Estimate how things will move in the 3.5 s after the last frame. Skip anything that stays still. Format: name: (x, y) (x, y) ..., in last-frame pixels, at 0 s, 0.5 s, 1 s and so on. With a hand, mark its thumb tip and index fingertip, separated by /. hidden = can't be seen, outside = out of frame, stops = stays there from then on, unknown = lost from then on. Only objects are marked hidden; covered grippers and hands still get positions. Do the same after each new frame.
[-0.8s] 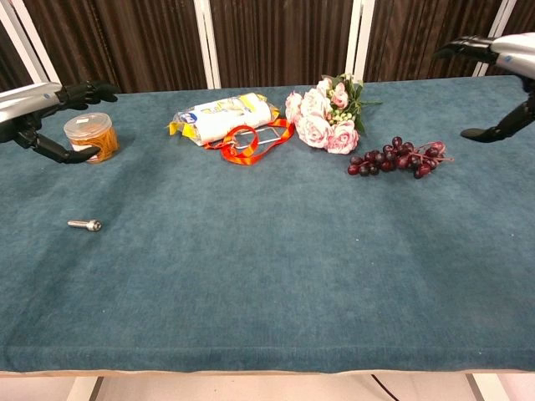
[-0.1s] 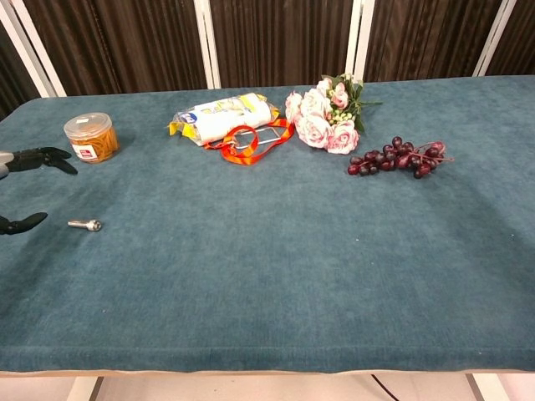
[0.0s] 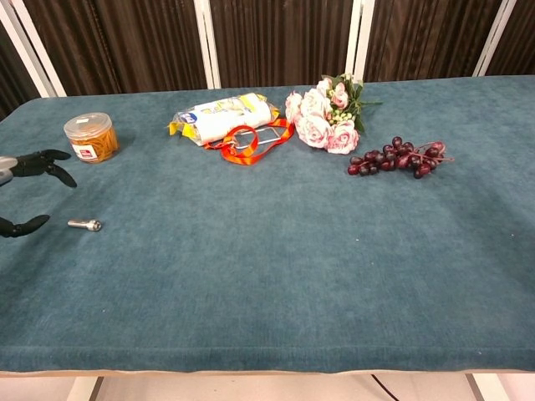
silver metal bolt: (86, 225) (86, 225) (85, 226) (85, 227) (88, 226) (101, 226) (111, 225) (116, 225)
left hand: (48, 217)/(75, 185) (58, 230)/(76, 209) (65, 234)/(74, 222) (68, 231)/(72, 224) (71, 225)/(74, 219) (83, 220)/(88, 214) (94, 219)/(108, 204) (100, 218)/(120, 197)

